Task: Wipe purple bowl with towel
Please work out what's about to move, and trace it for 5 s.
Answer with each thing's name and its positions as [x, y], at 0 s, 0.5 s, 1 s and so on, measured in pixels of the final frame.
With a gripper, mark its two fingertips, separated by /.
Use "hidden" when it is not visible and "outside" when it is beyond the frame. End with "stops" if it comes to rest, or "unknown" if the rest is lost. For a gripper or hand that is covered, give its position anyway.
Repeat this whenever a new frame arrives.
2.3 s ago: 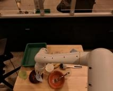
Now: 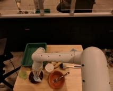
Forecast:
light blue towel: [37, 78] [36, 78] [36, 79] [37, 78] [37, 77] [34, 77] [34, 79] [37, 79] [38, 78] [38, 78] [36, 80]
robot's right gripper: [36, 76]/[35, 75] [35, 76]/[34, 76] [35, 76]/[34, 76] [36, 76]/[35, 76] [36, 74]/[36, 74] [33, 74]/[32, 74] [32, 76]/[31, 76] [36, 77]/[35, 77] [38, 75]/[38, 74] [36, 74]/[35, 74] [33, 76]/[32, 76]

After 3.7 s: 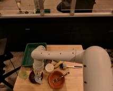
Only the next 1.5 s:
light blue towel: [38, 79] [39, 77] [37, 79] [35, 80]
robot's right gripper: [37, 76]/[37, 76] [38, 74]/[37, 74] [34, 75]/[33, 75] [34, 78]/[33, 77]

